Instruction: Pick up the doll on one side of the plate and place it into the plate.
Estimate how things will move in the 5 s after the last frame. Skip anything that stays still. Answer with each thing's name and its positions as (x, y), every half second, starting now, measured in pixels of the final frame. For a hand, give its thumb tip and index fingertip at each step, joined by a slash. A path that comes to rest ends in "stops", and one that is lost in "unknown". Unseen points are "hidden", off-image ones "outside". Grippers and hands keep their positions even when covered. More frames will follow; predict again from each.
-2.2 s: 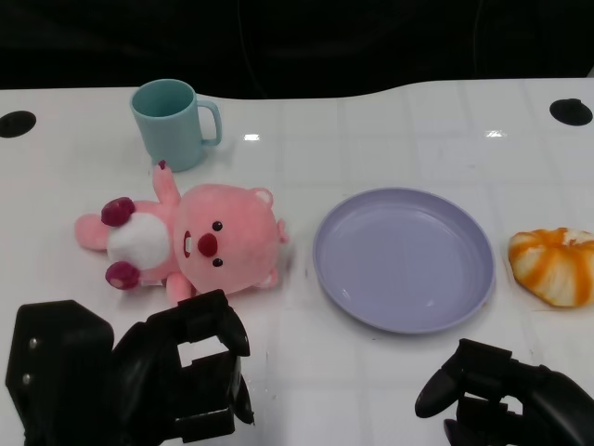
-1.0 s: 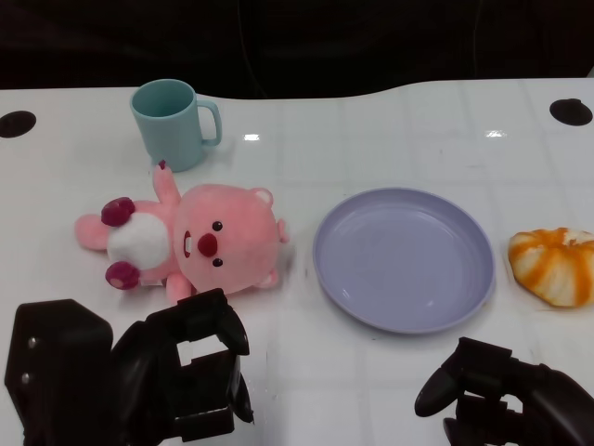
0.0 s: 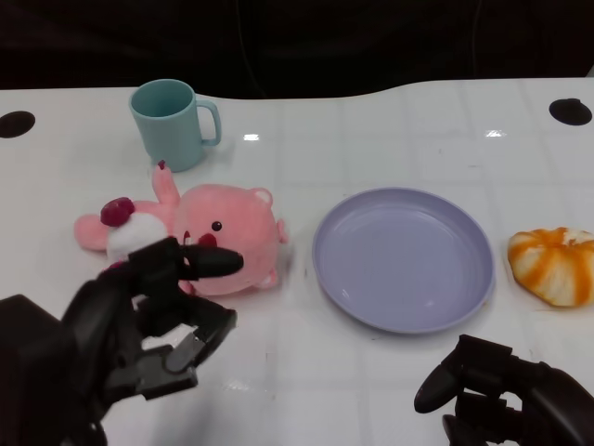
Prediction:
pink plush doll: (189, 239) (189, 239) (189, 239) (189, 239) (189, 238) (189, 234) (185, 228) (183, 233) (182, 246) (188, 232) (233, 218)
hand on the left: (233, 314)/(241, 262) (215, 311)/(220, 212) (199, 301)/(204, 199) (183, 291)/(189, 189) (169, 281)/(177, 182) (165, 276)/(181, 195) (159, 269)/(173, 203) (156, 271)/(169, 208) (157, 277)/(168, 215) (166, 263)/(176, 198) (211, 249)/(220, 182)
hand on the right: (445, 418)/(418, 409) (446, 416)/(419, 408) (447, 418)/(419, 410) (447, 421)/(420, 412) (447, 423)/(420, 414) (448, 427)/(420, 418) (449, 432)/(421, 424) stops

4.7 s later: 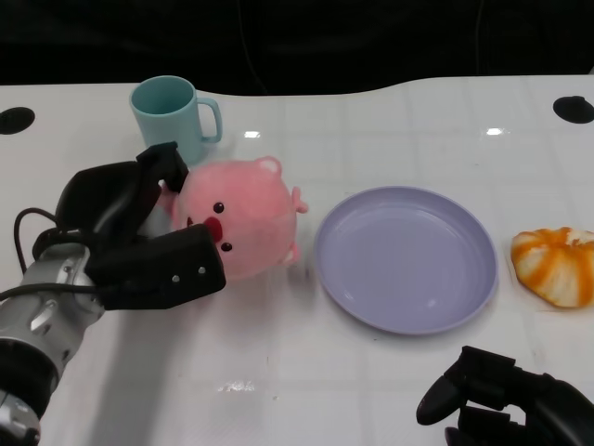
pink plush doll: (191, 224) (269, 212) (346, 201) (395, 222) (415, 240) (404, 250) (399, 255) stops
hand on the left: (171, 256)/(180, 189) (246, 244)/(255, 177) (321, 232)/(329, 164) (369, 254)/(378, 182) (383, 263)/(403, 196) (374, 267)/(394, 164) (369, 256)/(384, 130) (352, 254)/(356, 143) (321, 285)/(326, 201) (290, 369)/(301, 311) (272, 404)/(275, 339)
hand on the right: (448, 430)/(420, 421) (448, 435)/(421, 426) (448, 440)/(421, 431) (444, 442)/(417, 433) (439, 444)/(411, 437) (440, 443)/(413, 435) (445, 439)/(417, 430) (446, 436)/(418, 427) (447, 435)/(420, 426) (447, 431)/(420, 422) (448, 429)/(422, 421)

